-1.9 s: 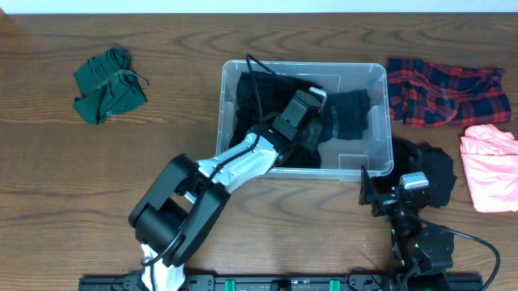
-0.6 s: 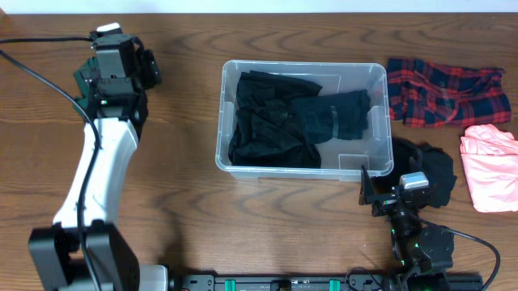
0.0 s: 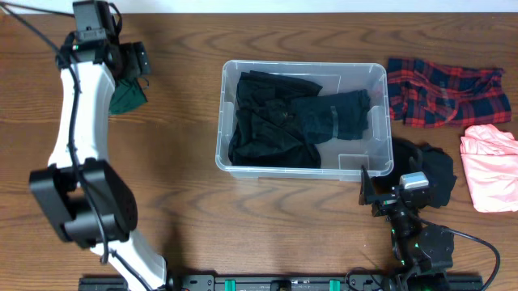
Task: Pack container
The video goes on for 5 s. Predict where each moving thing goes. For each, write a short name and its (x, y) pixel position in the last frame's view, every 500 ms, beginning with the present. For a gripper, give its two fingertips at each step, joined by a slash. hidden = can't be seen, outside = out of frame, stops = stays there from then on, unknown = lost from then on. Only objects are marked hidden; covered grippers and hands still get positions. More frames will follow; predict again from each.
green folded garment: (109, 86) (109, 86) (109, 86) (110, 87) (117, 88) (150, 91) (209, 101) (259, 110) (265, 112) (270, 112) (270, 112)
robot's left gripper: (96, 66)/(138, 59) (94, 74)/(131, 66) (101, 80)/(136, 73) (112, 89)/(130, 86) (113, 83)/(116, 82) (166, 70)/(168, 69) (237, 83)/(240, 83) (263, 95)/(266, 96) (264, 100)/(282, 102) (272, 101)/(303, 104) (282, 80)/(283, 80)

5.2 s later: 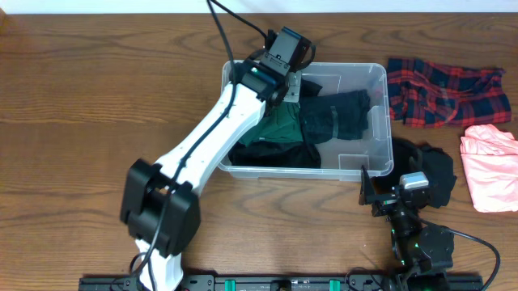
robot's left gripper: (282, 81)/(282, 81) (276, 102)/(277, 102) (277, 78)/(278, 78) (264, 111)/(265, 111) (261, 129)/(262, 129) (249, 97)/(253, 97) (104, 91)/(142, 69) (81, 98)/(118, 72) stops
robot's right gripper: (365, 167)/(409, 159) (365, 167)/(409, 159) (365, 167)/(409, 159) (365, 167)/(409, 159) (365, 167)/(409, 159) (365, 167)/(409, 159) (365, 167)/(409, 159) (365, 167)/(409, 159) (363, 168)/(406, 161) (404, 139)/(455, 145) (431, 136)/(477, 152)

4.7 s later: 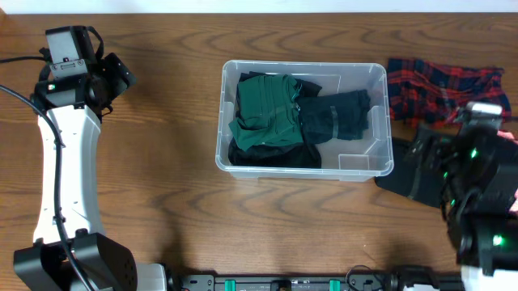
black taped folded garment: (417, 172) (417, 172) (417, 172) (417, 172) (416, 171) (415, 169) (426, 153) (416, 128) (373, 127) (352, 131) (345, 137)
robot's right gripper: (422, 122)/(474, 131) (444, 144)/(487, 165) (440, 144)/(480, 165) (430, 158)/(463, 178) (420, 167)/(449, 187) (430, 173)/(431, 174) (447, 154)/(448, 155) (439, 122)/(440, 123) (391, 121)/(393, 121) (367, 124)/(369, 124) (362, 128)/(364, 128)

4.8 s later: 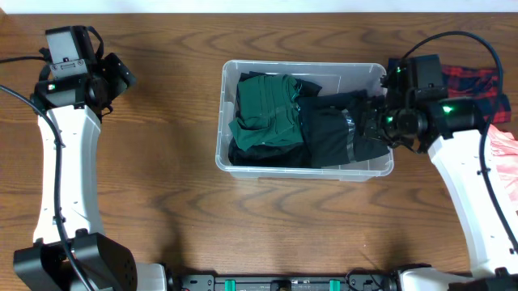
black taped folded garment: (346, 136) (344, 138) (341, 140) (340, 142) (343, 144) stops
robot's right gripper: (364, 126)/(366, 127) (357, 132)/(359, 132) (355, 140)/(357, 140) (354, 139)/(357, 139) (343, 138)/(372, 137) (345, 126)/(378, 120) (360, 135)/(369, 133) (359, 148)/(360, 148) (359, 153)/(361, 153) (355, 121)/(355, 121) (339, 147)/(339, 147)

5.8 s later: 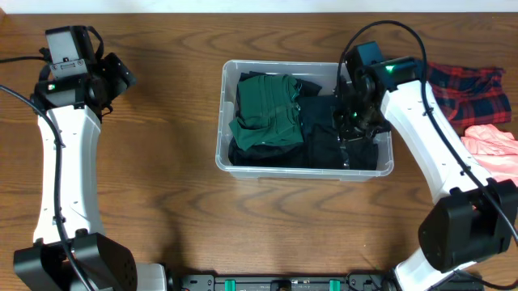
robot's right gripper: (349, 140)/(349, 140) (342, 164)/(342, 164) (339, 152)/(339, 152) (330, 133)/(330, 133) (317, 153)/(317, 153) (343, 121)/(345, 120) (439, 114)/(451, 118) (478, 117)/(514, 143) (499, 154)/outside (496, 173)/(513, 209) (488, 174)/(504, 210)

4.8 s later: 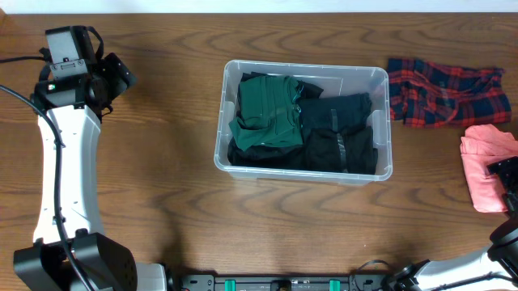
pink garment: (491, 168) (490, 167) (488, 160) (481, 130) (449, 83) (381, 82) (337, 116) (323, 143) (324, 138) (326, 132) (328, 131)
robot's right gripper: (491, 175)/(507, 211) (486, 175)/(497, 199) (487, 182)/(490, 187) (489, 147)/(491, 150) (468, 87)/(472, 89) (387, 92)/(391, 92) (362, 125)/(364, 123) (350, 130)/(350, 128) (351, 117)/(351, 114) (349, 129)/(353, 91) (327, 109)/(347, 77)

